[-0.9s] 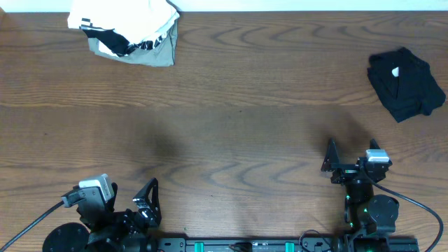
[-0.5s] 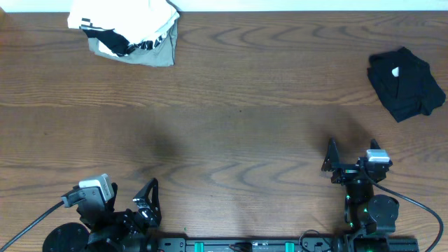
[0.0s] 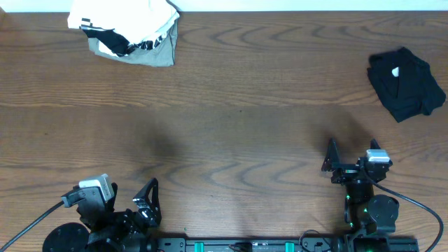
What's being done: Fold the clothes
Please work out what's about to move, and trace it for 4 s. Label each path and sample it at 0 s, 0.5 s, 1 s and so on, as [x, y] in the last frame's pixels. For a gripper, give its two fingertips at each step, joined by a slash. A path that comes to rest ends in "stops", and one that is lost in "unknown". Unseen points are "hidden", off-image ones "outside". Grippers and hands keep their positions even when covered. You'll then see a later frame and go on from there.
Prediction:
robot's left gripper: [120, 182]/[158, 178] [119, 181]/[157, 178] [112, 169]/[155, 171] [122, 143]/[163, 149] [119, 143]/[157, 143] [117, 143]/[154, 140] [115, 143]/[152, 140] [111, 144]/[149, 140] [111, 144]/[149, 140]

